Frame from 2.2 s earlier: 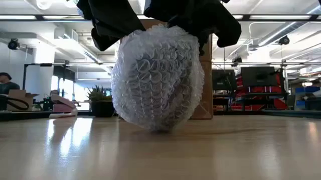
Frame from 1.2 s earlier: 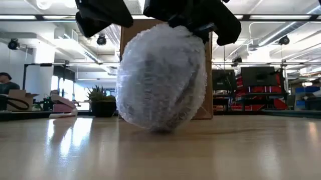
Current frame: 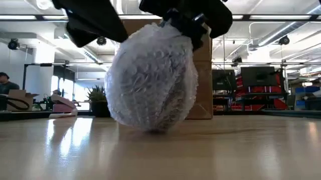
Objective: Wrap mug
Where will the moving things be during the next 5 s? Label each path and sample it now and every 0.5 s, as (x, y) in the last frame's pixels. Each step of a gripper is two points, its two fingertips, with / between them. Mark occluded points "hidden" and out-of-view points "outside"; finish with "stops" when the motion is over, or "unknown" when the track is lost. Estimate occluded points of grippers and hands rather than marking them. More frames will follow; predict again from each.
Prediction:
bubble-wrapped mug: (152, 78) (141, 82) (140, 82) (141, 82) (142, 82) (143, 82) (147, 80) (150, 77) (150, 77) (149, 77) (147, 80)
left gripper: (127, 39)/(122, 42) (122, 36)/(117, 39) (126, 32)/(120, 35) (126, 33)/(120, 36) (126, 36)/(119, 40) (125, 40)/(118, 44) (129, 38)/(121, 43) (132, 37)/(124, 42) (135, 34)/(127, 39) (138, 31)/(131, 36) (142, 27)/(135, 32)
right gripper: (161, 29)/(170, 33) (153, 33)/(166, 40) (149, 30)/(163, 37) (150, 28)/(162, 34) (148, 24)/(157, 29) (145, 21)/(152, 24) (148, 21)/(155, 24) (150, 21)/(158, 25) (153, 22)/(162, 27) (157, 25)/(166, 29) (156, 26)/(165, 31)

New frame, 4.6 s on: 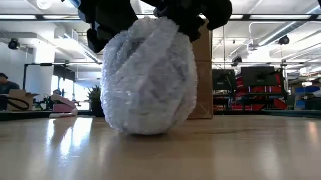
bubble-wrapped mug: (149, 78) (146, 81) (144, 83) (146, 85) (143, 85) (140, 85) (141, 83) (152, 63) (190, 1) (186, 3) hidden
left gripper: (139, 30)/(131, 35) (143, 27)/(135, 31) (143, 22)/(137, 26) (133, 15)/(127, 18) (129, 12)/(123, 15) (127, 12)/(122, 16) (125, 11)/(120, 16) (123, 10)/(118, 15) (121, 12)/(116, 17) (125, 11)/(120, 16) (125, 11)/(120, 16)
right gripper: (158, 25)/(167, 30) (155, 26)/(165, 31) (153, 29)/(162, 34) (150, 39)/(161, 42) (147, 34)/(155, 36) (151, 31)/(159, 36) (160, 51)/(172, 59) (160, 73)/(170, 81) outside outside outside

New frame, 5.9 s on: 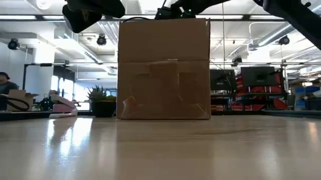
left gripper: (124, 12)/(119, 17) (126, 10)/(121, 15) (128, 7)/(123, 12) (120, 14)/(117, 19) (113, 21)/(110, 26) (104, 28)/(101, 33) (95, 34)/(92, 39) (86, 41)/(83, 45) (85, 43)/(82, 47) (85, 46)/(82, 49) (86, 49)/(84, 53)
right gripper: (155, 62)/(171, 65) (171, 35)/(189, 36) (187, 8)/(207, 6) (217, 21)/(234, 23) (247, 33)/(261, 40) (251, 33)/(260, 43) (254, 34)/(260, 46) (258, 34)/(260, 49) (254, 43)/(258, 51) (252, 49)/(256, 53) (253, 46)/(256, 50)

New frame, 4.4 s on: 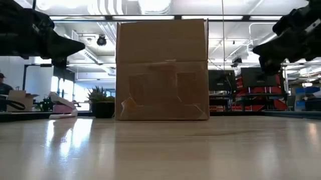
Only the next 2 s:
left gripper: (85, 45)/(82, 48) (86, 48)/(83, 52) (87, 55)/(85, 58) (88, 63)/(86, 67) (88, 70)/(86, 73)
right gripper: (252, 50)/(256, 53) (253, 46)/(256, 50) (253, 44)/(256, 48) stops

